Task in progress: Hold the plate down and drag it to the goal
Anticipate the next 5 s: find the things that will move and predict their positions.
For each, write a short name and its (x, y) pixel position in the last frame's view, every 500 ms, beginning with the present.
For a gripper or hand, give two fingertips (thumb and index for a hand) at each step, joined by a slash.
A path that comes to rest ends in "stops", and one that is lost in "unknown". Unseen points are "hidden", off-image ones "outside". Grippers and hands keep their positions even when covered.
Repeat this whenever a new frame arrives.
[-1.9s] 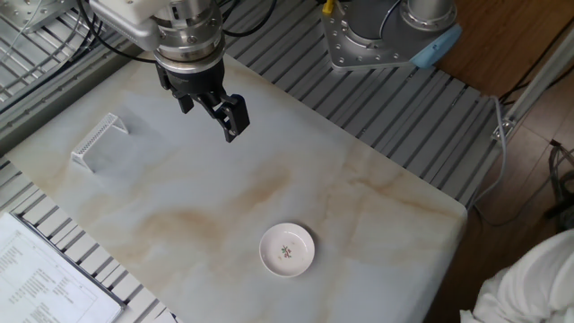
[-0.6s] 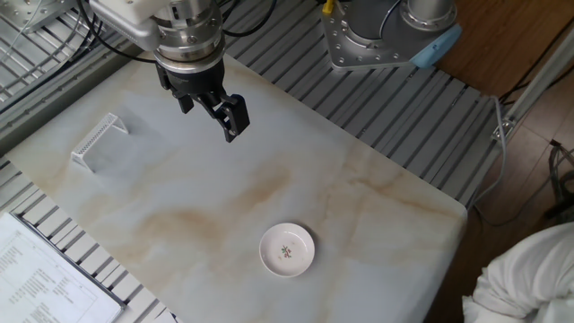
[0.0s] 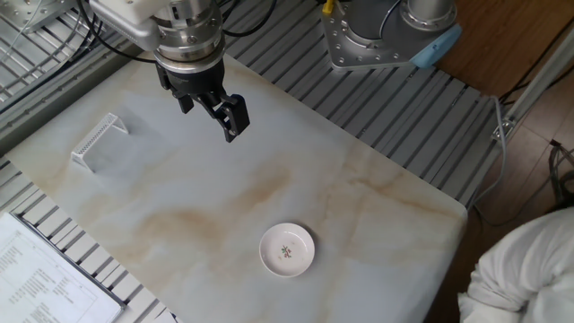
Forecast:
human hand: outside outside outside outside outside (491, 313)/(474, 310) (483, 314)/(466, 312) (488, 311)/(469, 311) (484, 316)/(467, 315) (478, 317)/(461, 317) (494, 316)/(472, 313)
gripper: (230, 135)/(190, 108) (230, 135)/(190, 108) (215, 119)/(215, 119) (218, 114)/(217, 114) (217, 112)/(216, 112) (217, 111)/(216, 110) (219, 111)/(218, 111) (224, 117)/(223, 117) (225, 134)/(223, 133) (234, 145)/(217, 138) (241, 166)/(222, 158)

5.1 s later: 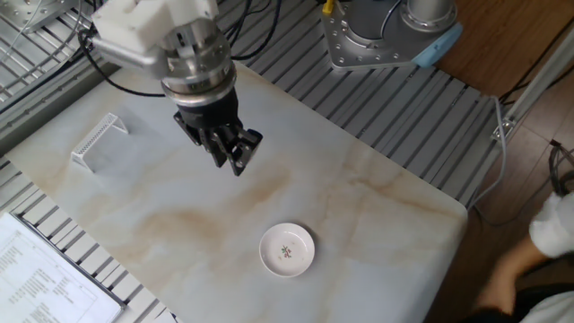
gripper: (241, 169)/(222, 161) (239, 171)/(219, 161) (254, 182)/(232, 171) (263, 211)/(241, 199) (272, 223)/(249, 211) (277, 230)/(256, 218) (283, 237)/(263, 225) (276, 238)/(256, 227) (273, 239)/(253, 228) (275, 245)/(257, 234) (272, 246)/(256, 236)

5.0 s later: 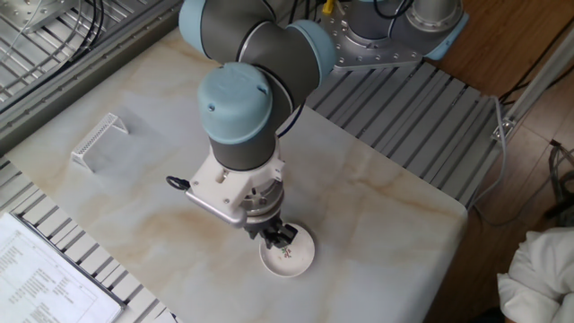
small white plate with flower pattern: (287, 249) (287, 249) (287, 249) (287, 249) (288, 252) (288, 252) (283, 245) (282, 246) (269, 237) (263, 231) (251, 219)
gripper: (273, 246)/(256, 236) (272, 246)/(259, 238) (272, 245)/(261, 238) (271, 244)/(259, 237) (269, 245)/(265, 243) (269, 240)/(268, 240) (263, 232)/(262, 231) (266, 233)/(265, 233) (254, 229)/(254, 228) (246, 219)/(245, 219) (231, 207)/(230, 206)

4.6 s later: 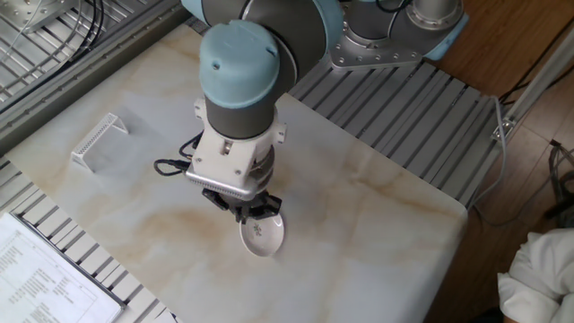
small white plate with flower pattern: (262, 231) (248, 216) (234, 202) (223, 192) (221, 191) (218, 191) (216, 194) (220, 196) (223, 190) (232, 189) (227, 184)
gripper: (243, 218)/(243, 217) (226, 201)/(225, 201) (205, 188)/(205, 188) (193, 180)/(192, 180) (198, 186)/(197, 185) (188, 185)/(187, 185) (193, 189)/(192, 189) (201, 187)/(200, 187) (204, 179)/(203, 179) (215, 178)/(214, 178) (211, 176)/(211, 176)

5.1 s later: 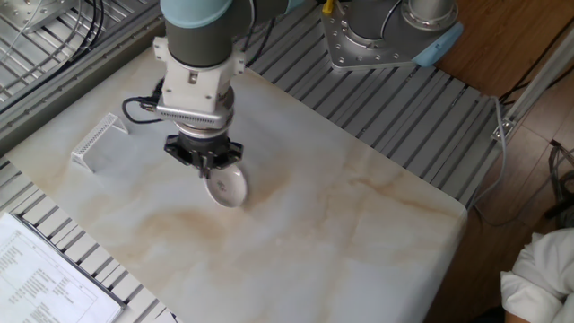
small white plate with flower pattern: (225, 183) (206, 175) (188, 168) (177, 164) (176, 165) (176, 166) (161, 163) (161, 161) (145, 153) (129, 149) (129, 150)
gripper: (210, 175)/(209, 175) (187, 166)/(186, 166) (170, 161)/(169, 161) (159, 155)/(158, 155) (169, 158)/(168, 157) (162, 159)/(161, 159) (142, 155)/(141, 155) (145, 155)/(144, 155) (130, 147)/(130, 147) (108, 140)/(108, 140) (110, 144)/(110, 144)

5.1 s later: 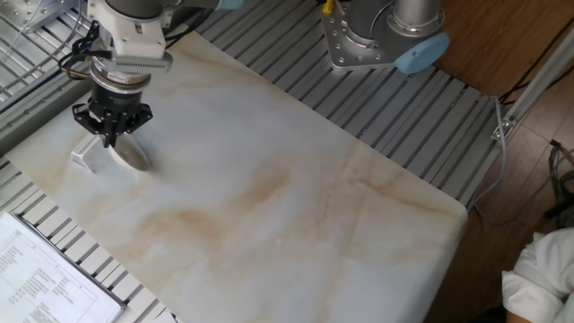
gripper: (111, 144)/(110, 144) (115, 146)/(114, 146) (118, 143)/(117, 144) (122, 142)/(114, 143) (120, 141)/(112, 142) (122, 139)/(109, 141) (125, 135)/(106, 138) (129, 135)/(111, 138) (138, 154)/(137, 154) (151, 144)/(150, 144) (168, 128)/(168, 128)

